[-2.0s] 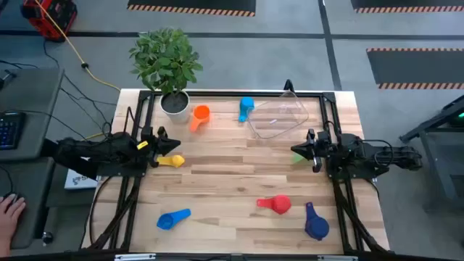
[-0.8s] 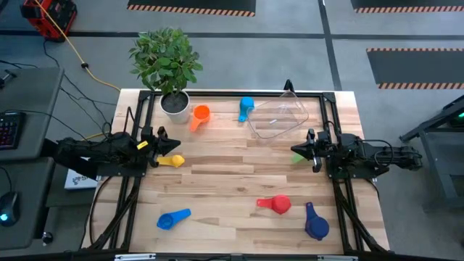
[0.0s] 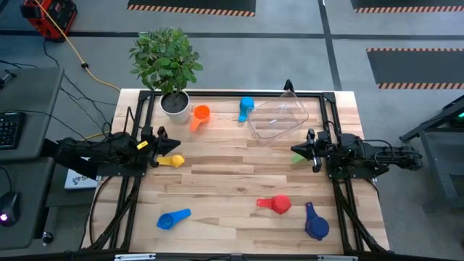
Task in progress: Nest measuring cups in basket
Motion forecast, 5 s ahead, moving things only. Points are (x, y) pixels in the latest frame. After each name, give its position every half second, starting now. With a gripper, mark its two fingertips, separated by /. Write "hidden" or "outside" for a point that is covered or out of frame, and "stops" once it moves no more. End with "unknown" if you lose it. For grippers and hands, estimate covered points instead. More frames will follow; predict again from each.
robot's left gripper: (181, 143)/(181, 143) (181, 142)/(181, 142) (177, 130)/(177, 130) (192, 122)/(194, 126) (205, 127)/(209, 135) (205, 131)/(207, 140) (205, 132)/(206, 140) (203, 125)/(205, 133) (203, 125)/(205, 133) (204, 130)/(206, 138) (204, 131)/(206, 138)
robot's right gripper: (291, 149)/(291, 149) (291, 149)/(291, 149) (291, 149)/(291, 149) (291, 149)/(291, 149) (291, 149)/(291, 149) (291, 149)/(291, 149) (299, 129)/(299, 129) (304, 119)/(304, 118) (289, 147)/(291, 142) (306, 171)/(311, 167) (308, 192)/(314, 187)

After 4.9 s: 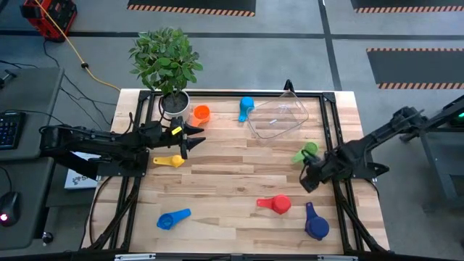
navy measuring cup: (316, 224) (316, 224) (317, 223) (315, 224) (309, 225) (308, 225) (295, 214) (274, 197) (254, 180) (244, 159) (237, 148)
robot's right gripper: (306, 187)/(312, 183) (305, 207)/(311, 202) (306, 209)/(312, 203) (304, 208)/(308, 205) (305, 205)/(305, 205) (305, 206)/(305, 206) (298, 198)/(298, 198) (283, 179)/(283, 179) (260, 168)/(260, 168) (243, 155)/(243, 155) (233, 156)/(233, 156)

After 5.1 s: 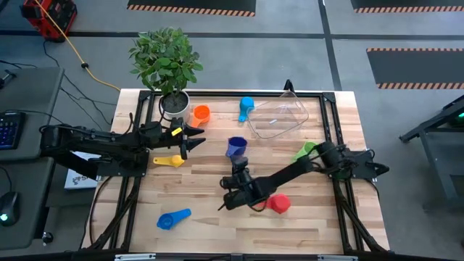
robot's right gripper: (231, 156)/(231, 156) (224, 169)/(224, 169) (238, 171)/(238, 165) (273, 161)/(278, 152) (268, 162)/(273, 153) (264, 158)/(268, 148) (261, 181)/(263, 171) (259, 205)/(259, 194) stops

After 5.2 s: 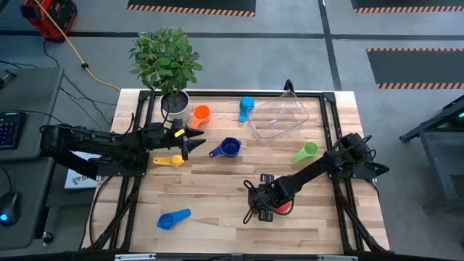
red measuring cup: (277, 204) (277, 203) hidden (266, 185) (265, 181) (264, 179) (263, 177) (262, 175) (258, 176) (255, 177) (254, 177)
robot's left gripper: (204, 133)/(206, 140) (204, 133)/(206, 140) (204, 133)/(206, 140) (204, 132)/(206, 140) (206, 139)/(206, 147) (206, 141)/(206, 150) (206, 141)/(206, 150) (207, 141)/(206, 149) (234, 162)/(233, 172) (248, 165)/(248, 175) (249, 167)/(248, 175)
robot's right gripper: (259, 203)/(259, 196) (261, 201)/(261, 195) (259, 190)/(259, 184) (266, 181)/(265, 173) (272, 184)/(269, 176) (266, 175)/(264, 167) (266, 176)/(263, 168) (265, 176)/(263, 168) (261, 173)/(259, 165) (250, 177)/(248, 169) (250, 178)/(248, 171)

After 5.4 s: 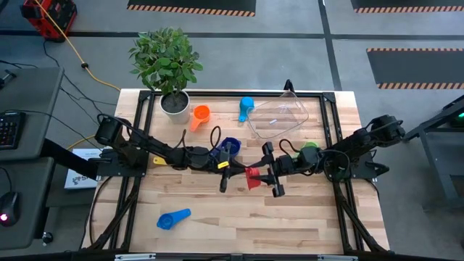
red measuring cup: (253, 177) (250, 175) (216, 176) (193, 180) (189, 182) stops
robot's left gripper: (249, 169)/(249, 169) (246, 167)/(246, 167) (208, 164)/(208, 164) (184, 172)/(184, 172) (185, 172)/(185, 172) (187, 171)/(187, 174) (200, 155)/(201, 164) (209, 131)/(214, 137) (207, 115)/(213, 120) (205, 115)/(211, 120) (208, 118)/(208, 118)
robot's right gripper: (250, 177)/(248, 170) (249, 171)/(248, 158) (255, 168)/(255, 153) stops

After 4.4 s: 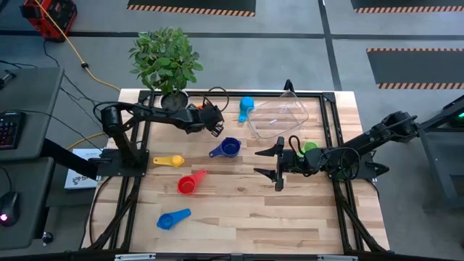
orange measuring cup: (200, 117) (200, 117) (207, 128) (213, 139) (219, 146) (224, 142) stops
robot's left gripper: (206, 115)/(212, 119) (206, 117)/(207, 119) (219, 131)/(219, 132) (222, 155)/(222, 155) (226, 158)/(226, 159) (230, 151)/(230, 151) (230, 152)/(230, 152) (229, 153)/(229, 153) (228, 149)/(228, 154) (216, 146)/(217, 155) (208, 134)/(208, 135)

